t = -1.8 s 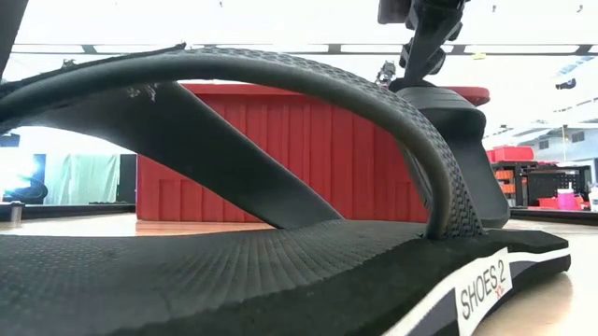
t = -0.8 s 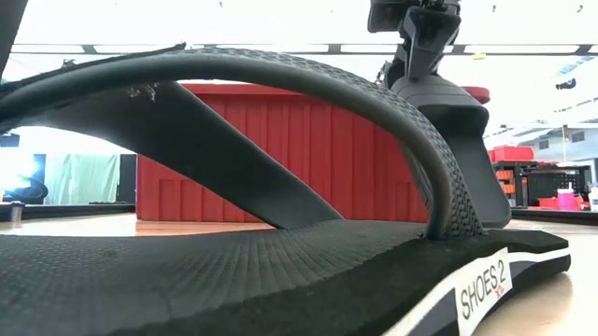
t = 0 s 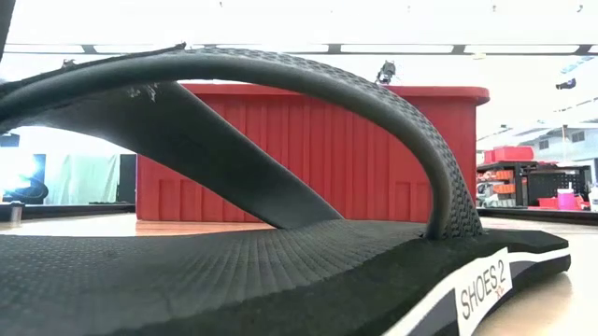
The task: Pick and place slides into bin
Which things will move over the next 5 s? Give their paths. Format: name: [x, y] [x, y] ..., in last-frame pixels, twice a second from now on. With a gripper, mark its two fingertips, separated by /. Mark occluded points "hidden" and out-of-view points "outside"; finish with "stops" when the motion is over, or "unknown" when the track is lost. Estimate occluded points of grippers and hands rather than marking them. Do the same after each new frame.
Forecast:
robot's left gripper: outside outside outside outside outside [270, 57]/[273, 56] [272, 147]/[272, 147] [277, 177]/[277, 177] [263, 194]/[263, 194] [243, 187]/[243, 187] [261, 156]/[262, 155]
robot's right gripper: outside [324, 21]/[324, 22] [301, 129]/[301, 130] [285, 127]/[289, 130] [289, 123]/[296, 126] [320, 53]/[323, 63] outside outside outside outside outside

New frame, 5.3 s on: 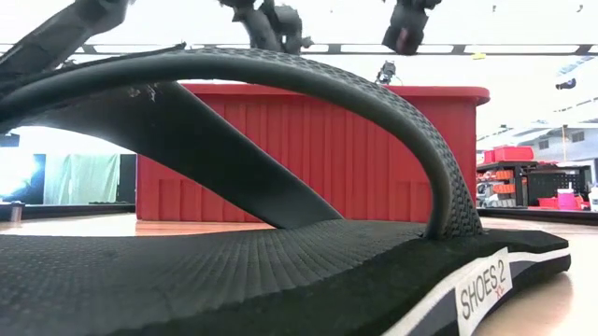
black flip-flop with white stripe: [252, 224] [252, 224] [252, 224] [252, 224] [257, 226] [282, 234] [315, 227] [342, 223] [351, 216] [391, 175] [383, 124]
robot's left gripper: [292, 101]/[293, 100] [298, 22]/[302, 15] outside outside outside outside outside outside outside outside outside
robot's right gripper: outside/[399, 12] [486, 34]/[456, 61] outside/[403, 20] [458, 9]/[414, 33] [448, 207]/[401, 207] [458, 222]/[435, 220] [443, 124]/[427, 137] [447, 155]/[414, 171] [428, 194]/[402, 207] [400, 143]/[399, 144] outside

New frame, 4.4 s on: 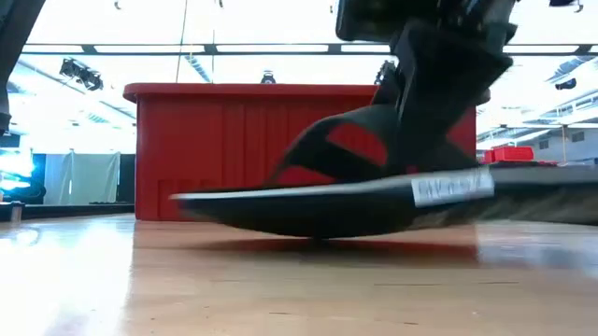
black flip-flop with white stripe: [392, 185] [385, 134] [377, 84] hidden hidden hidden hidden hidden hidden hidden hidden
robot's right gripper: [393, 170]/[391, 172] outside outside [355, 87]/[355, 87] [353, 139]/[352, 139] [364, 144]/[362, 149] [382, 58]/[379, 68] outside/[406, 2] outside outside outside

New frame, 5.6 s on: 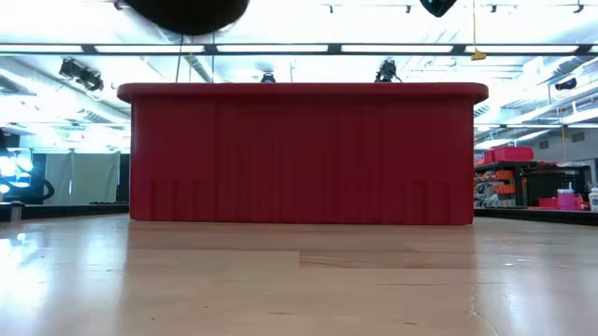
robot's left gripper: outside outside [255, 95]/[255, 95] [254, 147]/[253, 147] [263, 146]/[261, 145] [271, 92]/[271, 91] [249, 4]/outside outside outside [133, 27]/outside outside
robot's right gripper: outside outside outside outside outside outside outside outside outside outside/[500, 12] outside

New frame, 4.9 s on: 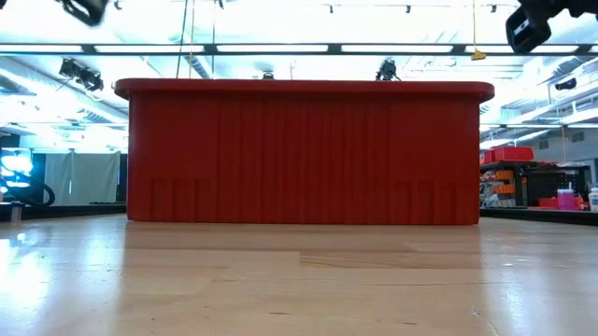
robot's right gripper: outside outside outside/[492, 9] outside/[491, 11] outside outside outside outside/[589, 7] stops

